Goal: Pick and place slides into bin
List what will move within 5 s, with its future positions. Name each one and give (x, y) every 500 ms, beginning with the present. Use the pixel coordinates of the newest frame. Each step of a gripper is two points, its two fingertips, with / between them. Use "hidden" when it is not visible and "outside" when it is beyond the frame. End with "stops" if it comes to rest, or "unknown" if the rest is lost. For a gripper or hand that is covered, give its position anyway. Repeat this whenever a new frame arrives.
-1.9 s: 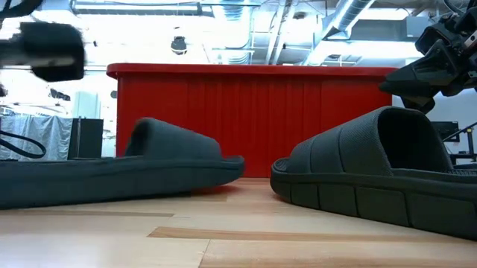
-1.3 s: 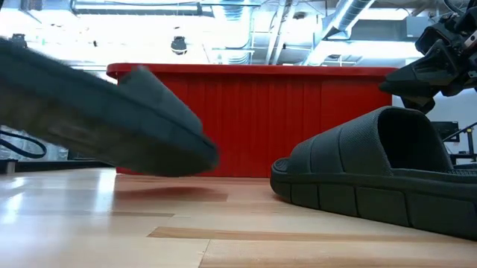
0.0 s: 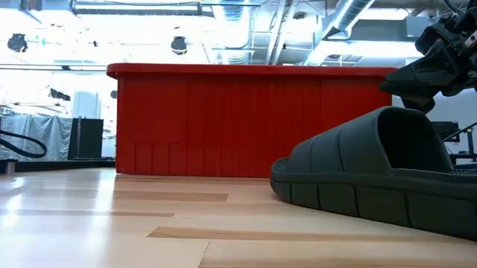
black slide sandal: hidden hidden (221, 2) (216, 20) (217, 62) (221, 70) hidden hidden hidden hidden hidden
robot's left gripper: outside outside outside outside (207, 49)/(207, 49) (226, 51)/(226, 51) (233, 87)/(233, 87) (231, 102)/(231, 102) (225, 120)/(225, 120) (219, 131)/(219, 131) (215, 132)/(215, 132)

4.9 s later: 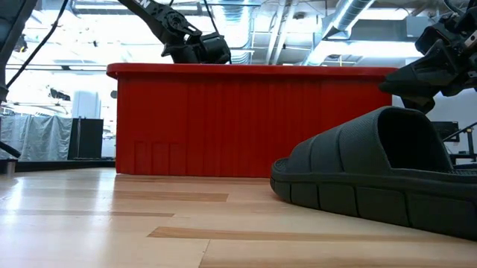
robot's left gripper: (215, 132)/(215, 132) (214, 132)/(214, 132) (216, 132)/(216, 132) (215, 132)/(215, 133) (209, 142)/(209, 142) (212, 141)/(211, 143) (211, 139)/(209, 143) (209, 130)/(206, 134) (223, 82)/(222, 83) outside outside

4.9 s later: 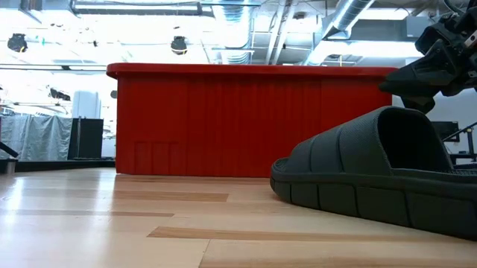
robot's right gripper: (385, 80)/(380, 87) (385, 80)/(380, 87) (385, 80)/(380, 87) (384, 80)/(379, 87) (383, 73)/(379, 83) (386, 65)/(382, 77) outside outside outside outside outside/(474, 62)

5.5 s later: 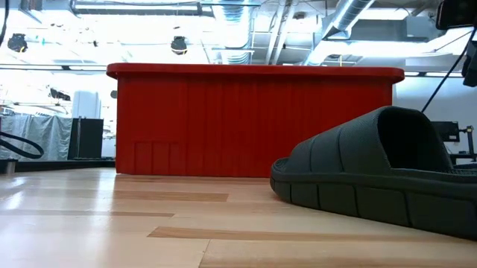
robot's left gripper: outside outside outside outside outside (308, 36)/(325, 20) (316, 113)/(335, 102) (295, 124)/(312, 116) (292, 127)/(309, 121) (282, 143)/(297, 138) (282, 143)/(297, 138)
robot's right gripper: (475, 71)/(470, 83) outside/(470, 88) outside outside stops

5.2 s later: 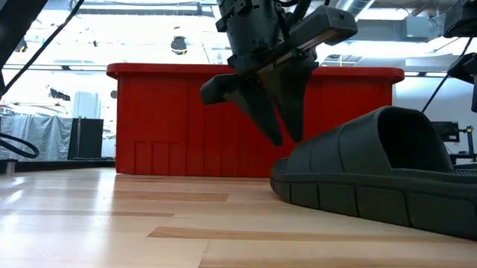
robot's left gripper: (282, 142)/(297, 138) (282, 103)/(295, 98) outside outside outside outside outside outside outside stops
robot's right gripper: outside outside (468, 84)/(458, 90) (383, 19)/(380, 32) outside outside outside outside outside outside outside

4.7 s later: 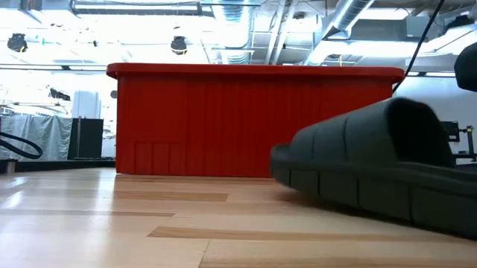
black slide sandal: (391, 169) (391, 171) (388, 165) (384, 159) (362, 135) (312, 84) (262, 34) (232, 23) (208, 21) hidden (268, 3)

